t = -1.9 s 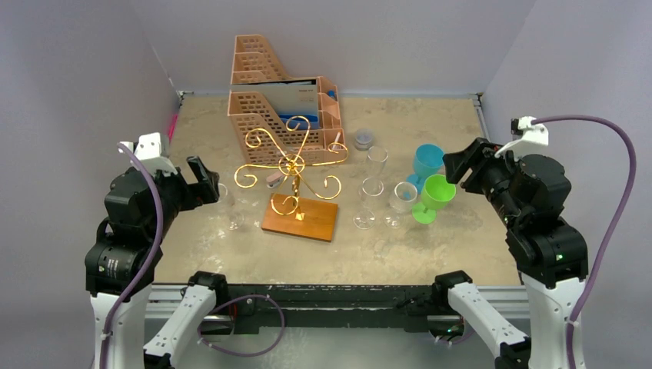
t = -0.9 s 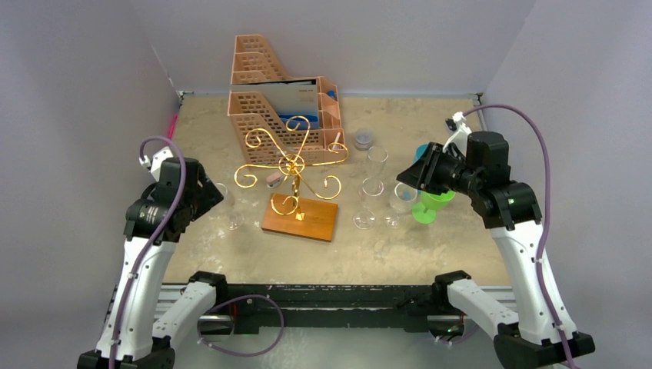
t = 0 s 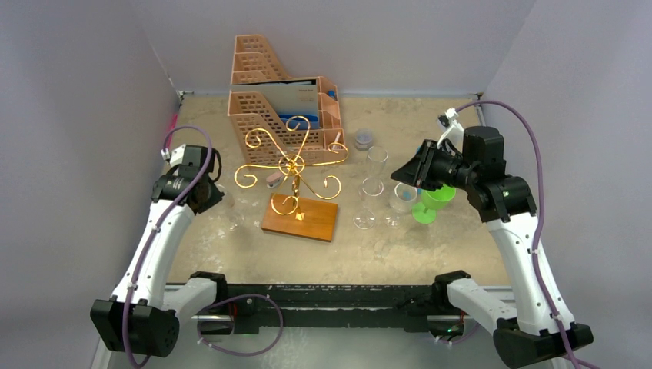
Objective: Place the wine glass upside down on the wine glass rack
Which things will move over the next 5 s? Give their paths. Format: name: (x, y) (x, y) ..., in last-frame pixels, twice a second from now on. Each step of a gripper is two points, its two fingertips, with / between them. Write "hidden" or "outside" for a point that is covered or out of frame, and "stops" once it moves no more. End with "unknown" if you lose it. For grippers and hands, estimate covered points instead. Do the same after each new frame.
clear wine glass: (226, 204) (218, 200) (192, 152) (212, 104) (265, 91) (333, 83) (374, 98) (393, 105) (395, 107) stops
robot's left gripper: (207, 204)/(211, 201) (201, 204)/(203, 203) (171, 163)/(172, 163) (179, 104)/(180, 103) (227, 73)/(228, 73) (293, 73)/(293, 73) (344, 89)/(345, 90) (357, 92)/(358, 93) (364, 98)/(364, 99) (362, 101)/(363, 102) (323, 111)/(341, 123)
robot's right gripper: (393, 175)/(396, 175) (392, 174)/(397, 176) (382, 164)/(393, 170) (375, 140)/(383, 148) (375, 137)/(382, 145) (390, 128)/(392, 141) (407, 119)/(402, 139) (416, 102)/(410, 117) (408, 99)/(406, 107) (402, 100)/(402, 100) (405, 89)/(405, 90)

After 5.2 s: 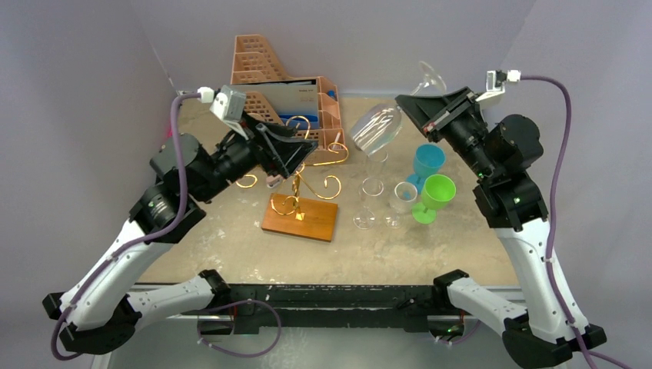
clear wine glass: (391, 113) (384, 154) (384, 201) (369, 193) (350, 188) (338, 186) (333, 188) (328, 194) (325, 199) (324, 206) (326, 213)
robot's left gripper: (298, 128)/(315, 140) (264, 144)/(286, 151) (248, 146)/(272, 150) (202, 141)/(233, 145) (208, 148)/(242, 152) (214, 155)/(248, 153) (215, 154)/(250, 152) (215, 155)/(249, 153) (226, 156)/(260, 155) (230, 156)/(264, 156) (231, 156)/(265, 156)
robot's right gripper: (399, 98)/(399, 98) (398, 159)/(398, 159) (380, 196)/(380, 196) (357, 168)/(357, 168) (341, 186)/(341, 186) (332, 183)/(332, 182) (326, 185)/(326, 184) (322, 195)/(322, 194) (316, 195)/(316, 195) (317, 203)/(317, 203) (319, 210)/(319, 210)

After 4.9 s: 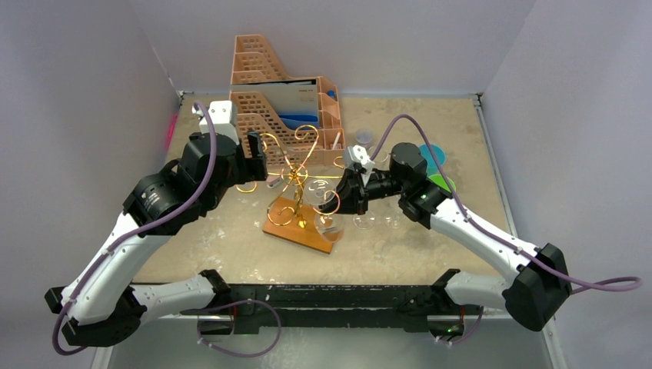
robot's left gripper: (231, 156)/(264, 156) (242, 153)/(274, 154) (241, 153)/(274, 153) (239, 154)/(271, 153) (237, 154)/(269, 154) (216, 157)/(249, 156) (188, 185)/(217, 178) (197, 188)/(216, 178) (240, 222)/(256, 208) (272, 245)/(286, 230) (291, 249)/(301, 238)
robot's right gripper: (319, 210)/(319, 209) (319, 216)/(319, 216) (324, 220)/(324, 220) (327, 218)/(327, 218) (328, 217)/(328, 202) (343, 230)/(346, 203) (354, 219)/(367, 205) (356, 214)/(372, 204) (360, 214)/(379, 213) (368, 206)/(387, 207) (379, 203)/(398, 205)

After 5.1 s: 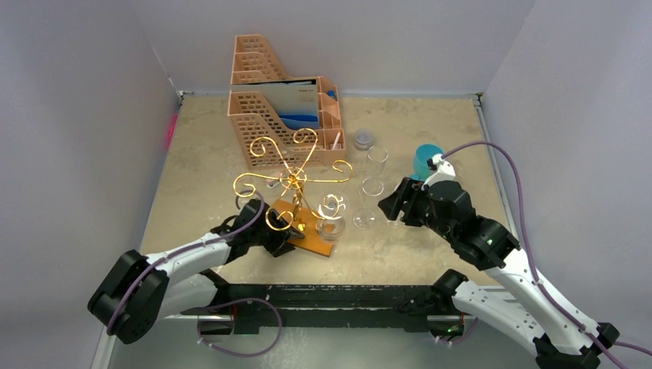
clear wine glass: (330, 218) (329, 213) (334, 203) stops
clear champagne flute: (369, 201) (369, 201) (369, 201) (369, 201) (369, 202) (369, 207) (385, 191) (403, 170) (412, 142) (410, 117) (399, 108)
gold wire rack with wooden base: (295, 193) (299, 187) (312, 177) stops
robot's left gripper: (294, 245)/(302, 235) (295, 235)/(300, 226) (304, 223)/(308, 214) (285, 229)/(295, 216) (256, 222)/(276, 207) (250, 224)/(272, 210) (233, 202)/(256, 187) (243, 160)/(261, 152) (325, 126)/(339, 115) (352, 110)/(365, 97) (370, 106)/(380, 90)
robot's right gripper: (380, 202)/(400, 205) (383, 199)/(403, 204) (377, 193)/(396, 196) (377, 191)/(390, 192) (382, 191)/(384, 191) (385, 192)/(385, 192) (403, 181)/(403, 181) (429, 162)/(429, 162) (444, 145)/(444, 145) (449, 123)/(449, 123) (438, 114)/(438, 114)

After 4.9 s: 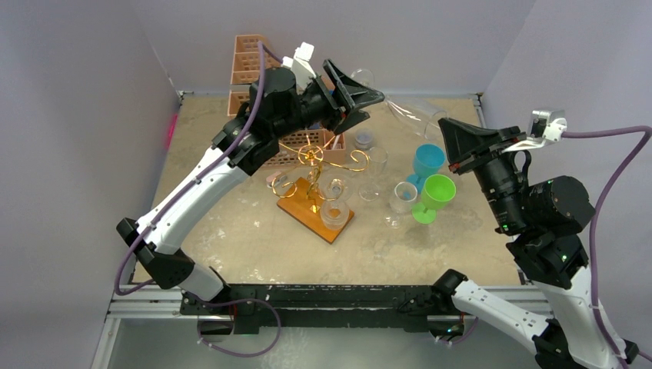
clear champagne flute: (402, 108) (391, 106) (380, 101) (376, 98) (357, 93) (330, 87) (298, 78) (247, 70) (213, 112) (220, 174) (245, 192)
robot's left gripper: (369, 112)/(381, 95) (371, 96)/(375, 87) (367, 83)/(367, 80) (365, 80)/(366, 75) (364, 81)/(365, 78) (331, 65)/(333, 63) (264, 44)/(268, 44) (233, 48)/(238, 47) (208, 106)/(212, 106) (221, 156)/(225, 157) (251, 181)/(254, 184)
robot's right gripper: (442, 116)/(442, 116) (429, 114)/(429, 114) (418, 115)/(418, 115) (414, 111)/(414, 111) (404, 117)/(412, 113) (404, 135)/(420, 127) (402, 136)/(418, 130) (394, 136)/(411, 130) (398, 142)/(414, 137) (398, 149)/(415, 144) (400, 150)/(417, 146)

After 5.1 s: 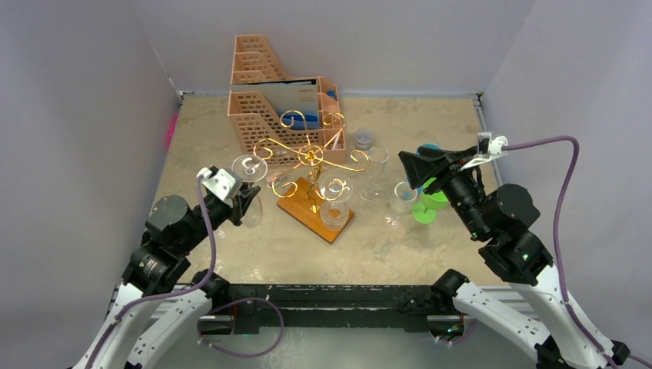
clear champagne flute: (250, 196) (263, 186) (267, 180) (270, 176) (267, 170) (260, 169) (267, 177) stops
robot's left gripper: (256, 183)/(259, 186) (270, 175)/(273, 178) (275, 169)/(278, 172) (281, 162)/(284, 164) (267, 155)/(270, 156) (260, 159)/(264, 160) (272, 166)/(275, 168) (262, 165)/(275, 172) (246, 180)/(261, 186) (238, 190)/(254, 193) (242, 191)/(257, 193)
robot's right gripper: (400, 150)/(416, 146) (399, 154)/(416, 150) (401, 155)/(419, 150) (401, 156)/(419, 152) (400, 157)/(418, 153) (400, 158)/(418, 154) (400, 158)/(418, 154) (400, 160)/(418, 156) (394, 173)/(415, 170) (382, 179)/(402, 180) (377, 154)/(397, 157)

